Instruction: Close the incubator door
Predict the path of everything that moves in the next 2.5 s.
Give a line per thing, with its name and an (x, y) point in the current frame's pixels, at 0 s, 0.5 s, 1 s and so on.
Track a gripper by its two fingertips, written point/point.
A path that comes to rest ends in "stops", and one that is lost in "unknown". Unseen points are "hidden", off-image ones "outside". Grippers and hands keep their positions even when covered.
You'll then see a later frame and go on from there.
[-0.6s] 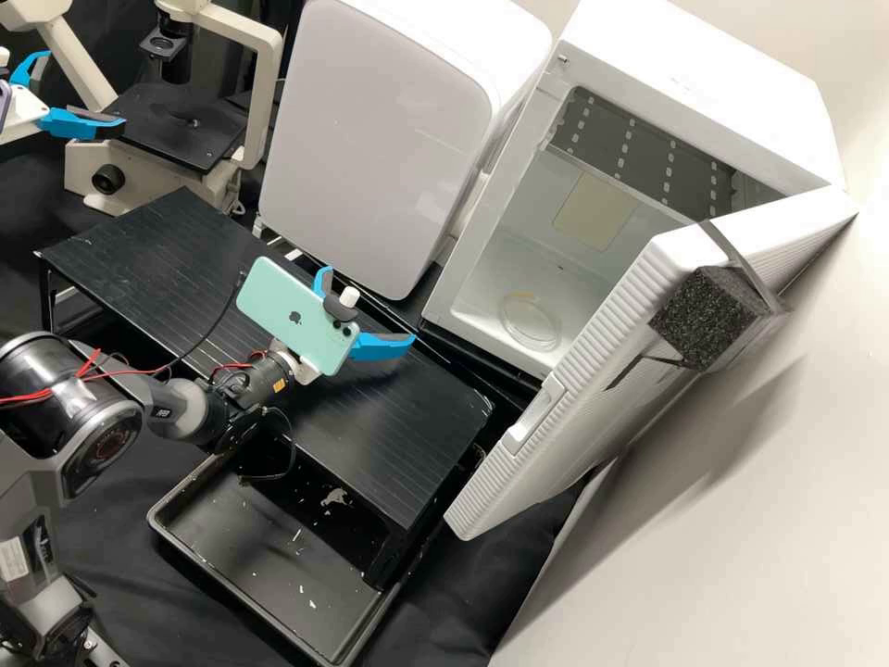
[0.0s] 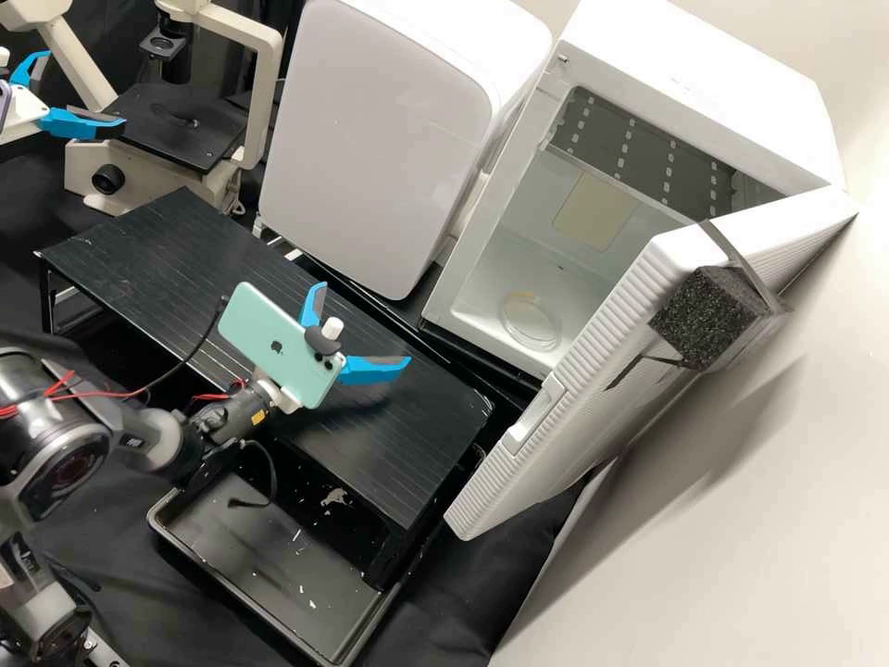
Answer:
white incubator door: (642, 359) (642, 359) (642, 359) (632, 344) (622, 329) (614, 317)
right gripper: (326, 282)/(411, 357) (346, 331)/(423, 439) (420, 420)/(465, 566) (410, 389)/(464, 526) (400, 359)/(463, 487) (392, 335)/(463, 456)

